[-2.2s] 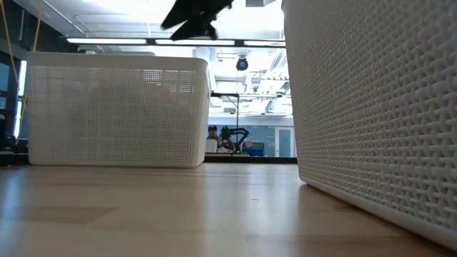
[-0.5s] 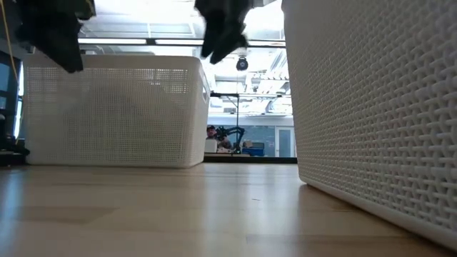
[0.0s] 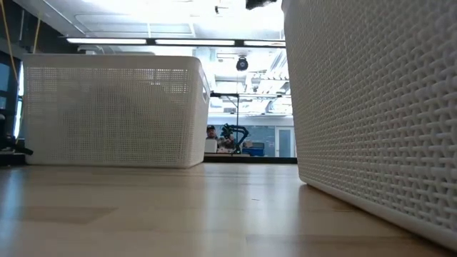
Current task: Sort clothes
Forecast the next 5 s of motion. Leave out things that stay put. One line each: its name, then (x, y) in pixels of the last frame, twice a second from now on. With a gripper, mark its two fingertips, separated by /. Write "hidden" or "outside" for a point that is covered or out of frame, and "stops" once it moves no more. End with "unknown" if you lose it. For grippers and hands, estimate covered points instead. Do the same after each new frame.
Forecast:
robot's left gripper: outside outside outside outside outside outside (118, 21)/(118, 21) (115, 36)/(115, 36) (109, 25)/(109, 25) (116, 51)/(116, 51) (116, 51)/(116, 51)
robot's right gripper: (248, 6)/(248, 17) outside outside outside outside outside outside outside (333, 19)/(333, 19) (326, 36)/(326, 36) (336, 42)/(336, 42)

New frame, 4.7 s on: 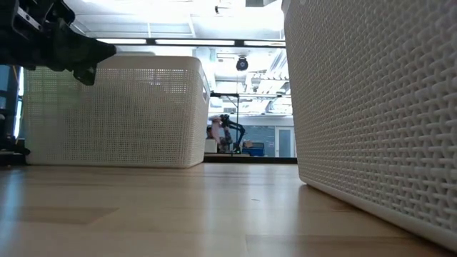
robot's right gripper: (328, 33)/(328, 33) (341, 39)/(341, 39) (343, 59)/(343, 59) (350, 54)/(350, 54) (378, 25)/(378, 25) (367, 37)/(367, 37) (362, 36)/(362, 36) (369, 13)/(369, 13) (365, 10)/(365, 10) (368, 39)/(368, 39) (381, 8)/(381, 8)

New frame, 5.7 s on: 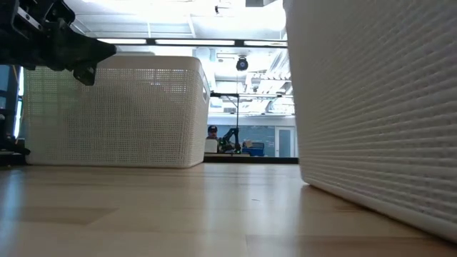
robot's left gripper: (117, 51)/(117, 51) (117, 50)/(117, 50) (117, 47)/(117, 47) (117, 47)/(117, 47) (117, 47)/(117, 47) (117, 47)/(117, 47) (117, 53)/(117, 53) (110, 56)/(110, 56) (92, 49)/(92, 49) (101, 56)/(101, 56) (99, 52)/(99, 52)
robot's right gripper: (426, 54)/(426, 54) (454, 54)/(454, 54) outside (365, 6)/(365, 6) (357, 15)/(357, 15) (351, 49)/(351, 49) (355, 83)/(355, 83) (357, 91)/(356, 91) stops

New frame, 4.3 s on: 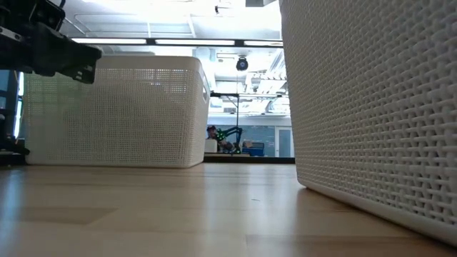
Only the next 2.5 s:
robot's left gripper: (101, 56)/(101, 56) (95, 49)/(95, 49) (107, 64)/(107, 64) (111, 51)/(111, 51) stops

